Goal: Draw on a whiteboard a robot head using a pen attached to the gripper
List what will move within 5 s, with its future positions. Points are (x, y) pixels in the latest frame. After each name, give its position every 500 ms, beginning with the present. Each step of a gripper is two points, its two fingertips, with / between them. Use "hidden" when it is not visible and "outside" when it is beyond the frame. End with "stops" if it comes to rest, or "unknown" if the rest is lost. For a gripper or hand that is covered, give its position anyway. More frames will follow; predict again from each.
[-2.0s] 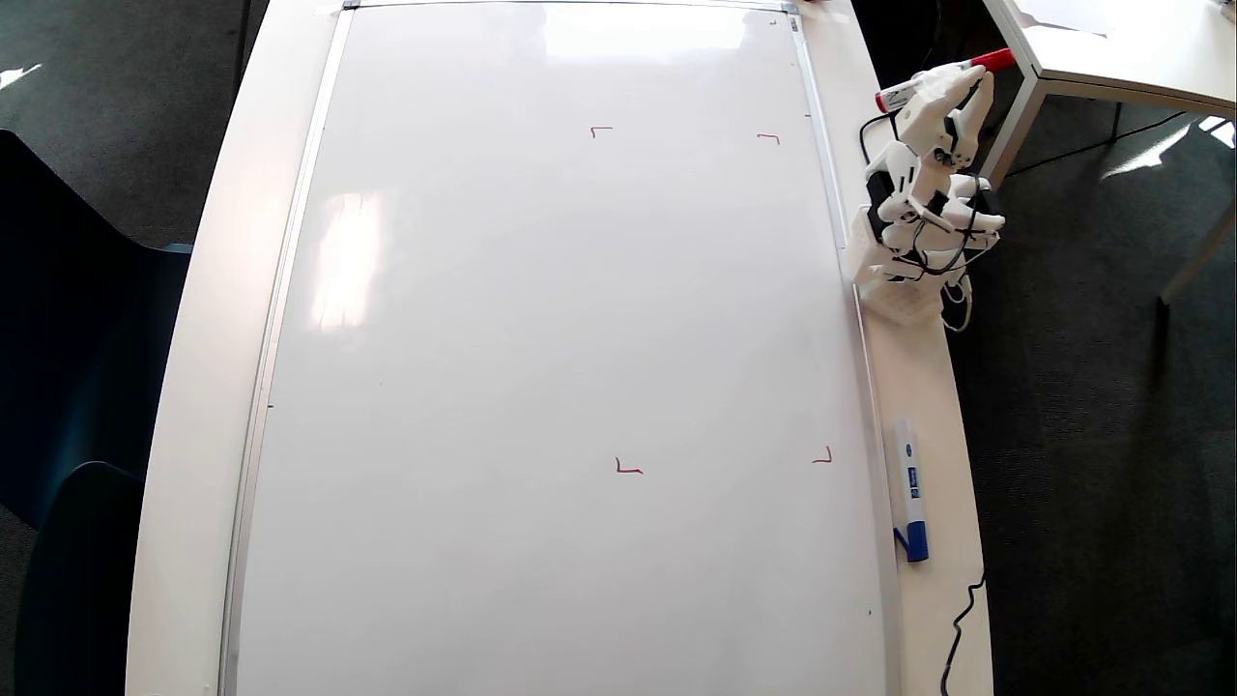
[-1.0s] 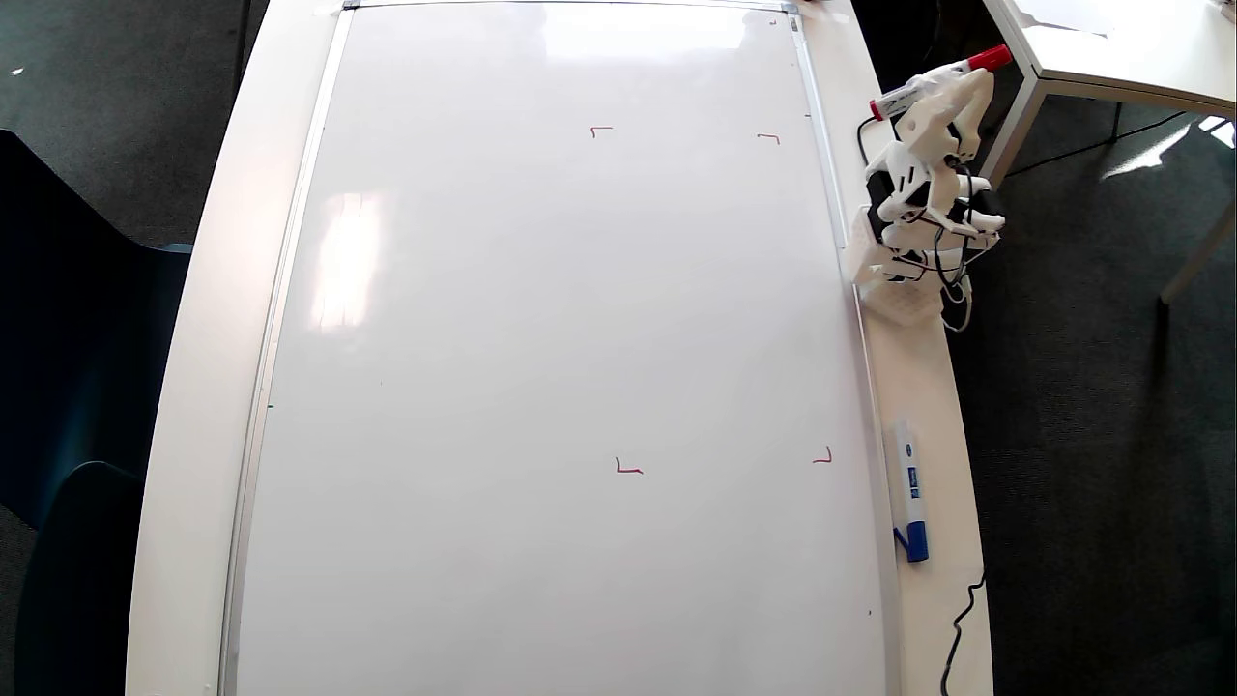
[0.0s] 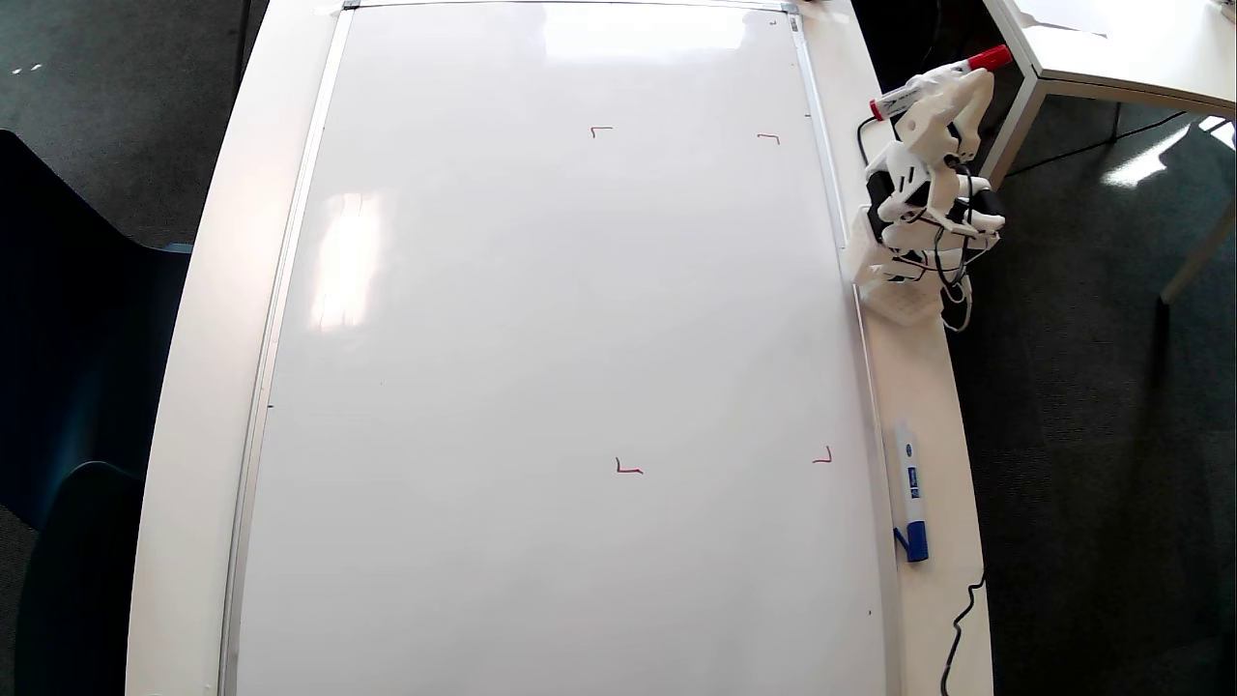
red whiteboard marker: (934, 85) (934, 85) (934, 85) (934, 85) (925, 84) (914, 83) (856, 78) (744, 126) (691, 193) (658, 234) (647, 258)
red marker cap: (990, 58) (990, 58) (990, 58) (990, 58) (1041, 58) (1104, 58) hidden hidden hidden hidden hidden
gripper: (983, 69)/(983, 69) (983, 69)/(983, 69) (983, 69)/(983, 69) (983, 69)/(983, 69) (983, 69)/(983, 69) (973, 67)/(973, 67) (871, 36)/(871, 35) (690, 149)/(690, 149) (639, 242)/(639, 241) (612, 273)/(612, 273) (609, 305)/(609, 305)

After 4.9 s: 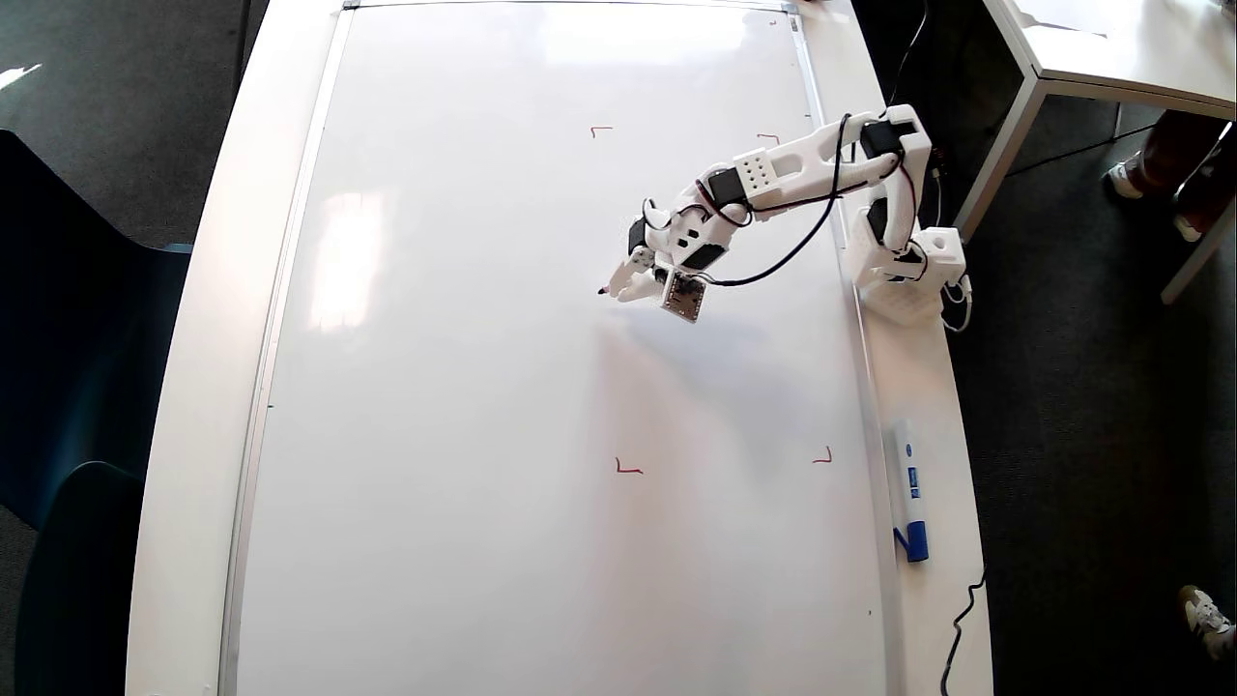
red whiteboard marker: (646, 255) (651, 267) (688, 265) (724, 264) (749, 260) (766, 256) (771, 220) (771, 186) (770, 180) (768, 180) (746, 180)
gripper: (607, 300)/(607, 300) (613, 310)/(613, 310) (637, 313)/(637, 313) (687, 308)/(687, 308) (729, 302)/(728, 302) (740, 300)/(740, 300) (731, 255)/(731, 255) (723, 204)/(723, 204) (726, 207)/(726, 206) (725, 206)/(725, 206) (701, 207)/(701, 207)

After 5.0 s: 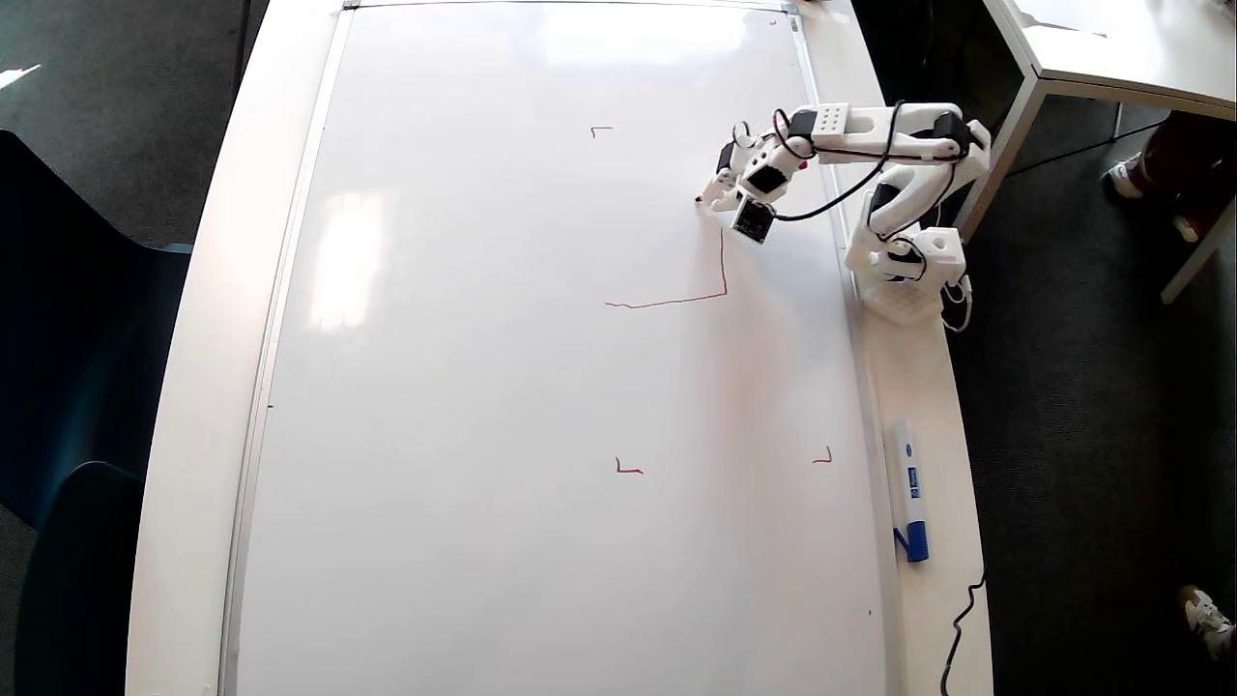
red whiteboard marker: (746, 180) (707, 180) (681, 181) (675, 185) (669, 197) (663, 211) (663, 237) (663, 263) (669, 262) (677, 253) (691, 252)
gripper: (701, 207)/(701, 207) (660, 207)/(660, 207) (632, 207)/(632, 207) (629, 212)/(629, 212) (628, 215)/(628, 214) (620, 242)/(620, 242) (621, 282)/(621, 282) (626, 307)/(626, 307) (625, 317)/(625, 317) (637, 295)/(637, 294) (638, 295)/(638, 294)

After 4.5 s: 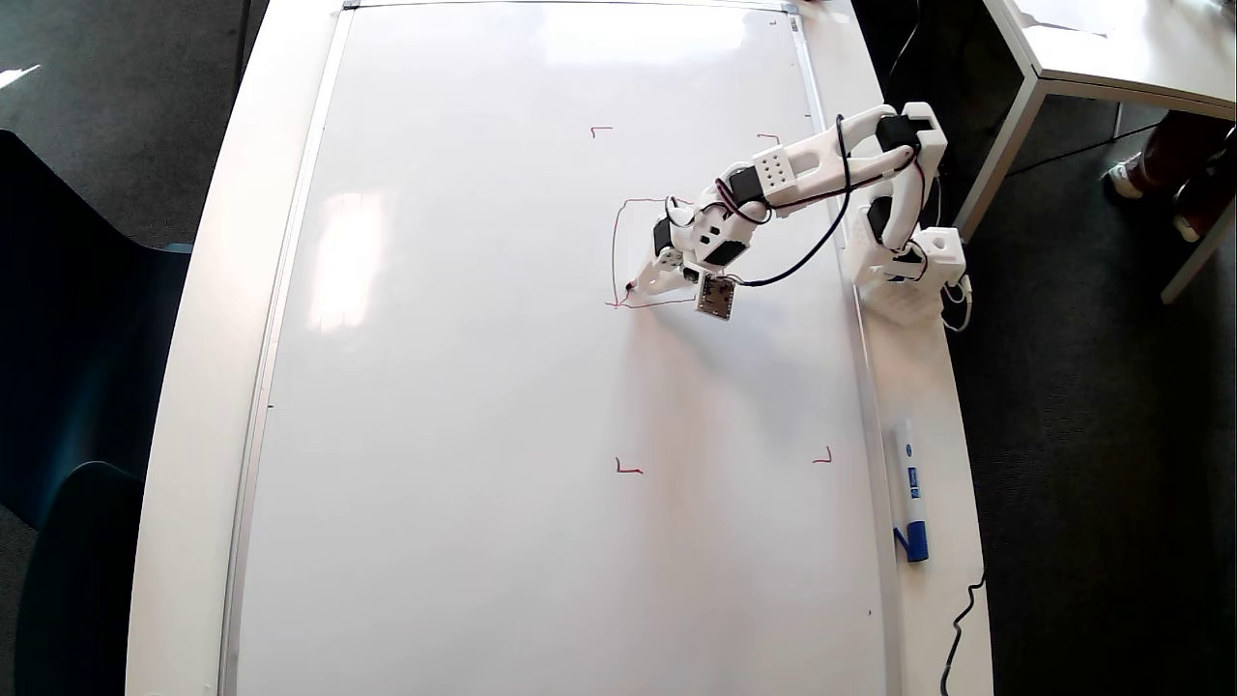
red whiteboard marker: (677, 253) (691, 252) (705, 250) (711, 242) (711, 231) (704, 226) (685, 228) (685, 239) (682, 250) stops
gripper: (637, 295)/(637, 294) (638, 295)/(638, 294) (664, 292)/(664, 292) (674, 290)/(674, 290) (670, 264)/(670, 263) (662, 264)/(662, 264) (643, 263)/(643, 263) (644, 278)/(644, 278) (643, 296)/(643, 295) stops

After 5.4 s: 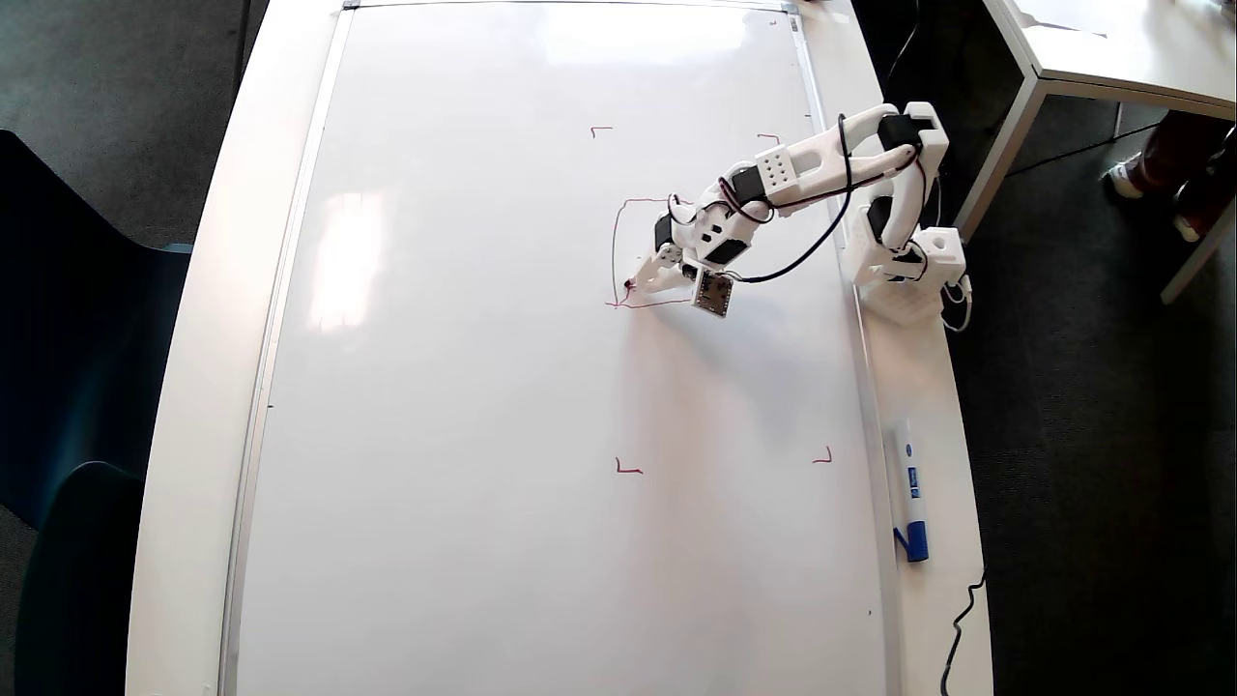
red whiteboard marker: (675, 249) (676, 240) (677, 230) (681, 221) (685, 212) (687, 209) (688, 210) (687, 211) (683, 212) (687, 199) (694, 190)
gripper: (634, 291)/(634, 291) (633, 277)/(633, 277) (636, 271)/(636, 271) (651, 271)/(651, 271) (629, 236)/(629, 236) (643, 245)/(643, 245) (642, 246)/(642, 246) (642, 247)/(642, 247) (640, 247)/(640, 247) (641, 228)/(641, 228) (643, 217)/(643, 217)

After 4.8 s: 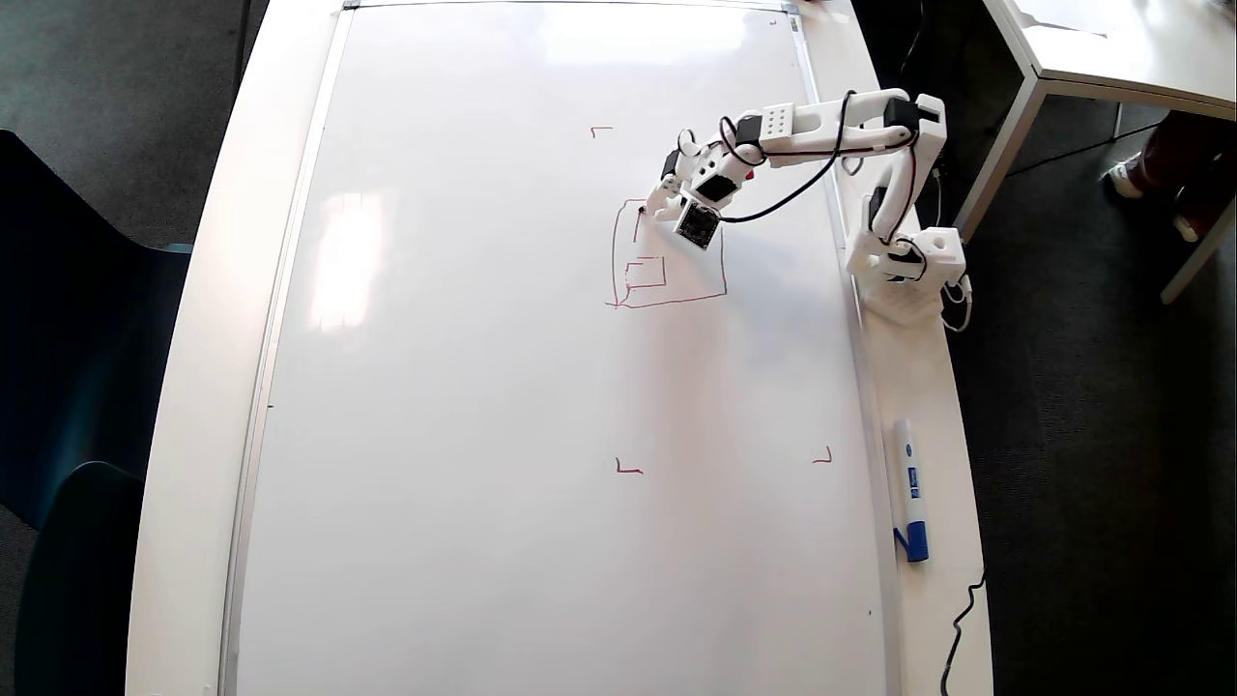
red whiteboard marker: (690, 189) (700, 191) (709, 193) (712, 197) (709, 206) (709, 213) (707, 214) (695, 213) (701, 212) (729, 214) (729, 226)
gripper: (643, 216)/(643, 216) (646, 220)/(646, 219) (665, 224)/(665, 223) (668, 224)/(668, 224) (666, 241)/(666, 241) (666, 248)/(666, 248) (666, 248)/(666, 248) (649, 246)/(649, 246) (649, 246)/(649, 246) (683, 246)/(683, 246) (687, 266)/(687, 265)

